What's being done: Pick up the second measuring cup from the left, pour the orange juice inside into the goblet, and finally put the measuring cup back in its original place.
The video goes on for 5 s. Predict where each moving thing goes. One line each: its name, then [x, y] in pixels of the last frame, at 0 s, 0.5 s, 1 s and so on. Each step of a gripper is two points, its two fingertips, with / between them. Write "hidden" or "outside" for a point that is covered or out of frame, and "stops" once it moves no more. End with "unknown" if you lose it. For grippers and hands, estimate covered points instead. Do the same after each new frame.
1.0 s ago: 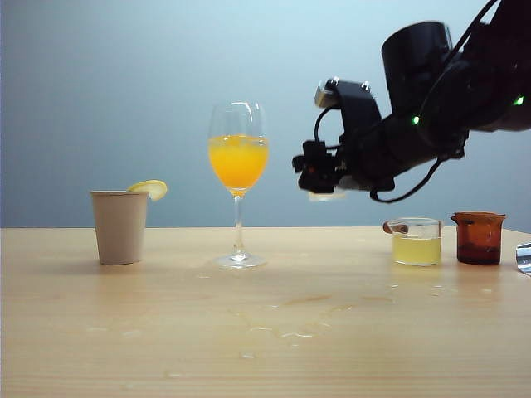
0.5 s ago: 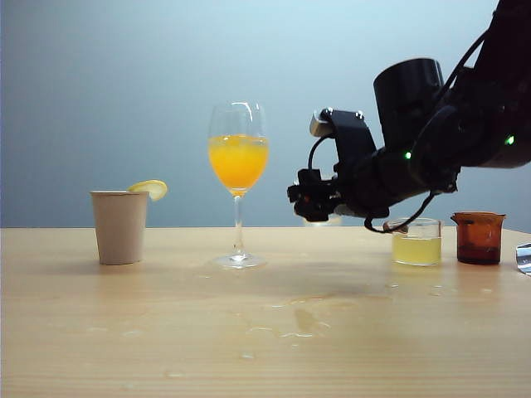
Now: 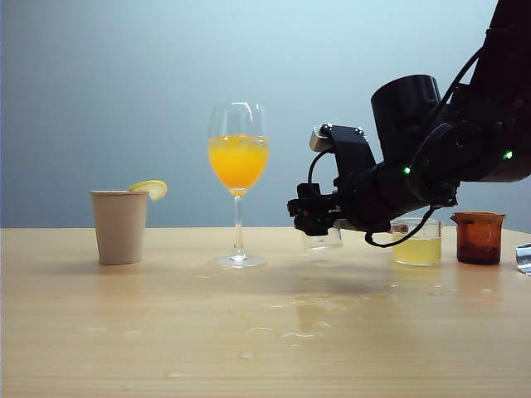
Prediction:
clear double-spout measuring cup: [319, 226] [317, 232] [315, 239] stops
robot's left gripper: outside outside outside outside outside outside outside outside outside [3, 43]/[3, 43] [9, 87]/[9, 87]
robot's right gripper: [295, 224]/[328, 223] [292, 223]/[325, 223] [291, 230]/[326, 230] [284, 233]/[327, 233] [290, 230]/[334, 230] [305, 225]/[339, 226] [346, 160]/[347, 160] [402, 15]/[403, 15] outside outside outside

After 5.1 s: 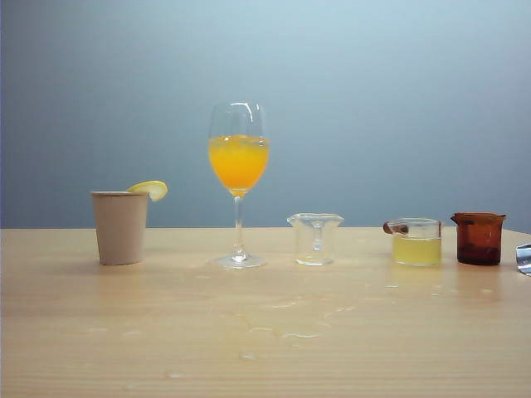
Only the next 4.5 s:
robot's left gripper: [9, 84]/[9, 84] outside outside outside stops

